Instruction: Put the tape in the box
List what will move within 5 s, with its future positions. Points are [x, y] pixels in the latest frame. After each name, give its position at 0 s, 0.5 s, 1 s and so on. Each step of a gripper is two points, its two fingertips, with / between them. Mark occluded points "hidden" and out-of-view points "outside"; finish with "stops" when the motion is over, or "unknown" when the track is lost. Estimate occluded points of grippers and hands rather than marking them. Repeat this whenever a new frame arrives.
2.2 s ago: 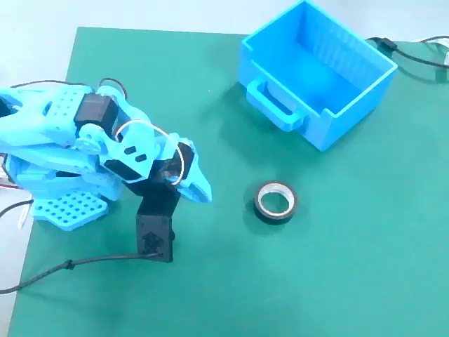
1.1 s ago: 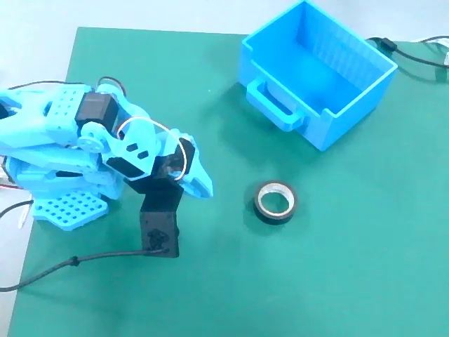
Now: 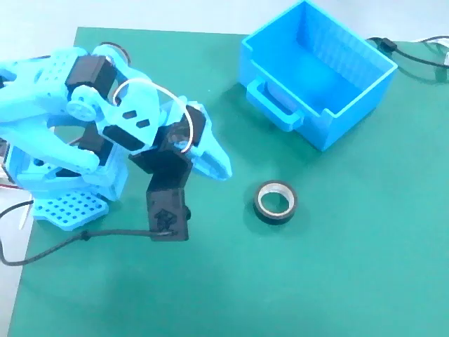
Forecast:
black tape roll: [275, 202] [275, 202] [275, 202] [275, 202] [275, 202] [274, 202] [271, 201] [265, 201] [267, 200] [302, 190] [343, 107]
gripper: [226, 179]/[226, 179] [229, 168]/[229, 168] [238, 171]/[252, 171] [229, 180]/[254, 184] [233, 191]/[257, 195] [233, 195]/[256, 198] [232, 196]/[255, 198] [234, 202]/[236, 202] [235, 204]/[237, 204] [269, 193]/[271, 193] [325, 117]/[327, 117]

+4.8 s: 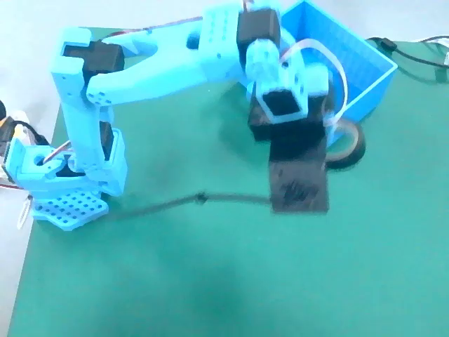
black tape roll: [340, 143] [349, 53] [334, 53] [332, 56] [330, 59] [320, 91] stops
gripper: [309, 156]/[311, 156] [328, 71]/[329, 70] [318, 69]/[319, 68] [315, 69]/[317, 68] [313, 70]/[315, 69] [314, 71]/[335, 56] [314, 71]/[337, 54] [323, 59]/[349, 41] [307, 76]/[341, 60] [249, 104]/[282, 93] [228, 160]/[254, 153]

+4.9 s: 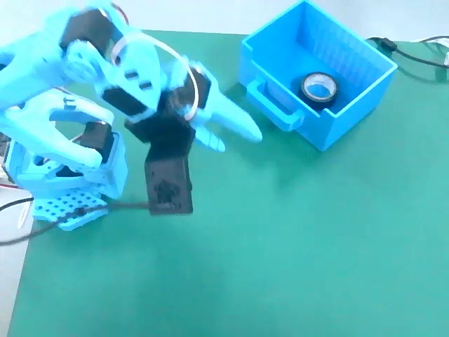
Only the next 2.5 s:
gripper: [227, 151]/[254, 143] [221, 182]/[244, 176] [211, 195]/[225, 192] [205, 202]/[206, 202] stops

